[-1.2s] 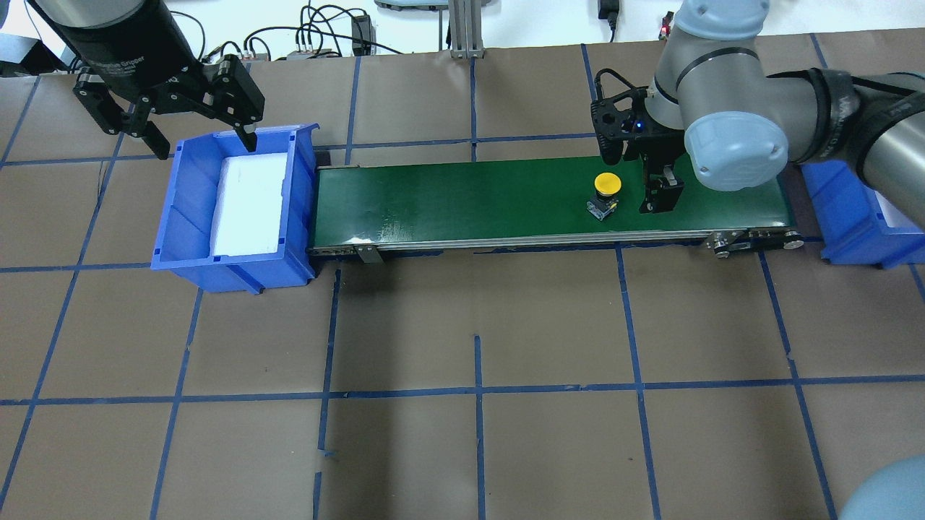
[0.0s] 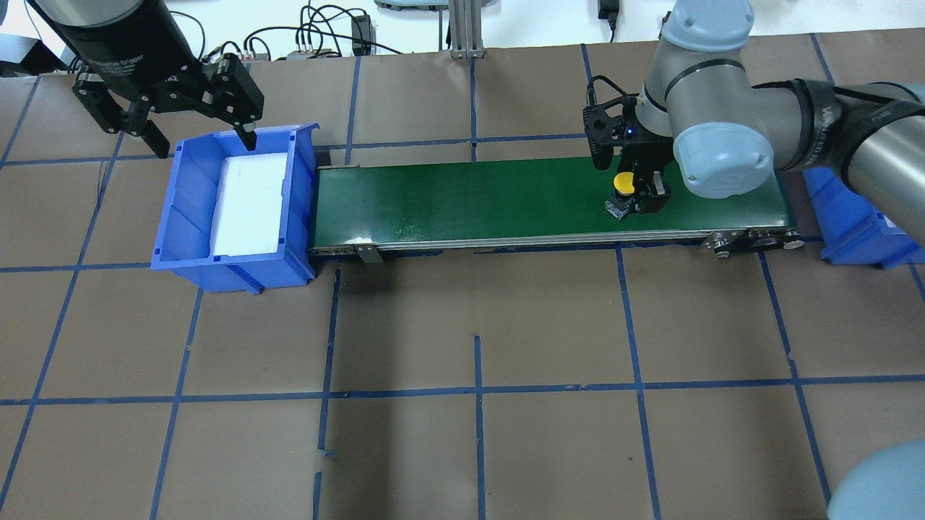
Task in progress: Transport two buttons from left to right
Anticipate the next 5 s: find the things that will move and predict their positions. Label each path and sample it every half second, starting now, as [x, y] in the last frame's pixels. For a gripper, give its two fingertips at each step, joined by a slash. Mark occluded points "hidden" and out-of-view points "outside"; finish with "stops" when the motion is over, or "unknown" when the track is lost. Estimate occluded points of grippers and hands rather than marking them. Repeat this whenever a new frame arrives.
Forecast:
yellow push button: [622, 194] [625, 194] [742, 127] [883, 107] [886, 128] [885, 150] [885, 172] stops
robot's right gripper: [637, 212]/[626, 171] [641, 191]/[635, 170] [740, 137]/[739, 113] [881, 113]/[886, 89] [912, 147]/[918, 126] [891, 173]/[896, 154] [885, 181]/[890, 163] [902, 176]/[913, 135] outside [862, 130]/[884, 82] [715, 124]/[766, 88]

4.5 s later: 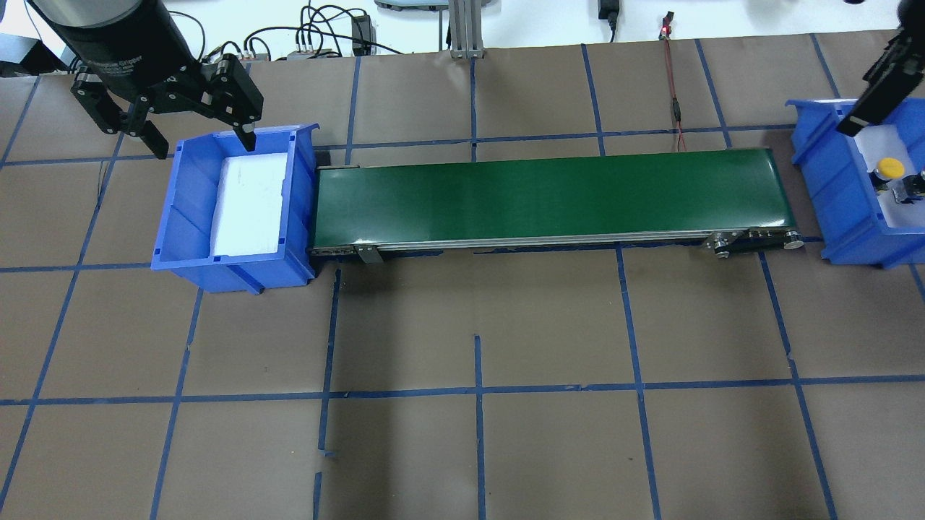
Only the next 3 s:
robot's left gripper: [170, 153]/[250, 145] [169, 155]/[249, 148] [163, 159]/[243, 151] [162, 161]/[243, 153] [164, 163]/[244, 154] [167, 172]/[246, 164] [165, 176]/[244, 168]
robot's right gripper: [852, 129]/[876, 82] [706, 125]/[759, 90] [635, 127]/[708, 119] stops

